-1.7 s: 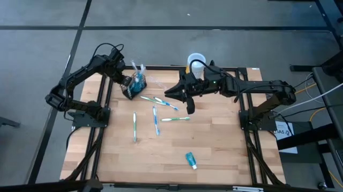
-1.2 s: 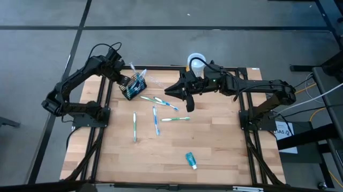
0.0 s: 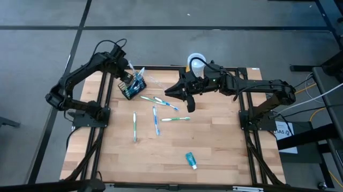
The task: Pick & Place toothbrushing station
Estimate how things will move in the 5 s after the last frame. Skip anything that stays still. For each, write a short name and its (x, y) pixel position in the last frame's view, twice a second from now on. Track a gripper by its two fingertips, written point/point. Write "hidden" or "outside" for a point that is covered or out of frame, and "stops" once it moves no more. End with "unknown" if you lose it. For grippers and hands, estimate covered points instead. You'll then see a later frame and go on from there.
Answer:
black wire caddy: (132, 87) (133, 87) (133, 87) (133, 87) (133, 87) (133, 87) (133, 87) (131, 85) (130, 83) (128, 82) (127, 80)
robot's left gripper: (125, 77)/(127, 79) (121, 71)/(125, 73) (124, 68)/(127, 72) (127, 69)/(130, 74) (128, 70)/(131, 75) (127, 75)/(131, 79) (126, 77)/(130, 81) (128, 79)/(129, 81) (125, 79)/(126, 79) (124, 74)/(124, 74) (123, 72)/(123, 73)
robot's right gripper: (165, 94)/(165, 92) (165, 95)/(165, 93) (166, 96)/(165, 94) (166, 98)/(165, 95) (171, 95)/(170, 93) (178, 96)/(178, 94) (194, 94)/(194, 92) (202, 89)/(201, 87) (208, 87)/(208, 84) (210, 85)/(210, 82) (210, 84)/(210, 81)

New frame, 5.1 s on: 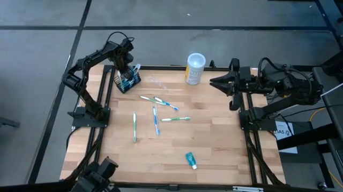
robot's left gripper: (123, 72)/(123, 73) (123, 71)/(124, 71) (122, 69)/(122, 70) (121, 69)/(123, 70) (120, 66)/(125, 70) (125, 64)/(130, 67) (129, 76)/(132, 79) (136, 90)/(138, 95) (125, 70)/(128, 74) (120, 63)/(124, 68) (126, 69)/(131, 72)
robot's right gripper: (210, 84)/(210, 81) (210, 84)/(210, 81) (210, 83)/(210, 80) (210, 83)/(210, 80) (210, 83)/(210, 80) (214, 83)/(214, 80) (215, 83)/(215, 80) (208, 80)/(208, 77) (186, 88)/(187, 86) (169, 97)/(169, 96) (182, 85)/(181, 84)

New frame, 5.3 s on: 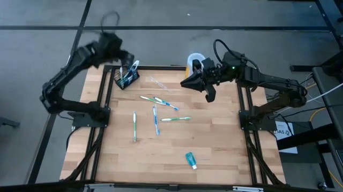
robot's left gripper: (125, 53)/(130, 55) (129, 53)/(133, 55) (135, 59)/(139, 61) (138, 60)/(141, 63) (136, 62)/(140, 65) (139, 64)/(140, 64) (138, 63)/(138, 63) (139, 60)/(141, 61) (137, 60)/(141, 62) (137, 61)/(141, 64) (138, 63)/(141, 65)
robot's right gripper: (181, 85)/(180, 83) (180, 88)/(179, 86) (180, 90)/(180, 89) (180, 90)/(180, 89) (180, 91)/(180, 89) (180, 93)/(180, 91) (184, 92)/(183, 90) (184, 92)/(183, 90) stops

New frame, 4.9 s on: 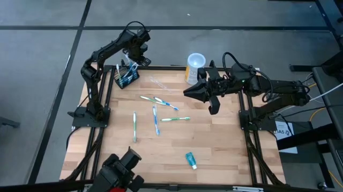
robot's left gripper: (137, 63)/(141, 65) (138, 64)/(140, 65) (138, 63)/(140, 64) (140, 58)/(144, 62) (140, 64)/(144, 67) (138, 63)/(143, 66) (137, 63)/(141, 66) (137, 64)/(140, 66) (139, 66)/(140, 66) (139, 60)/(140, 61) (131, 59)/(132, 60)
robot's right gripper: (184, 95)/(183, 93) (184, 98)/(184, 96) (186, 98)/(185, 95) (189, 95)/(188, 93) (197, 89)/(197, 87) (198, 90)/(197, 88) (198, 90)/(197, 88) stops

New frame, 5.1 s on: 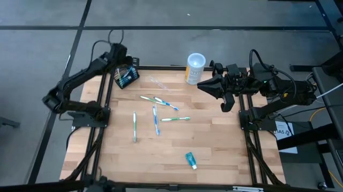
robot's left gripper: (131, 59)/(132, 59) (130, 62)/(131, 62) (133, 64)/(134, 64) (131, 54)/(136, 55) (133, 61)/(138, 64) (139, 55)/(142, 60) (137, 57)/(141, 62) (136, 59)/(139, 64) (136, 62)/(139, 66) (138, 64)/(138, 64) (138, 55)/(138, 56)

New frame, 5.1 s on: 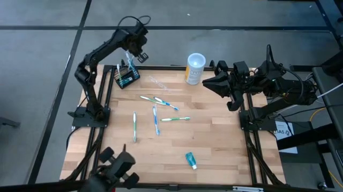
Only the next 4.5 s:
robot's left gripper: (137, 52)/(137, 53) (133, 46)/(134, 46) (127, 48)/(128, 49) (122, 49)/(123, 49) (121, 43)/(122, 43) (123, 47)/(124, 47) (125, 55)/(126, 55) (126, 54)/(129, 54) (130, 53)/(134, 54) (156, 92)/(157, 96)
robot's right gripper: (203, 84)/(202, 82) (203, 89)/(203, 87) (207, 91)/(206, 89) (212, 90)/(211, 87) (212, 88)/(211, 86) (212, 88)/(211, 86) (213, 88)/(212, 85) (214, 87)/(213, 85) (214, 87)/(213, 85) (219, 85)/(218, 82)

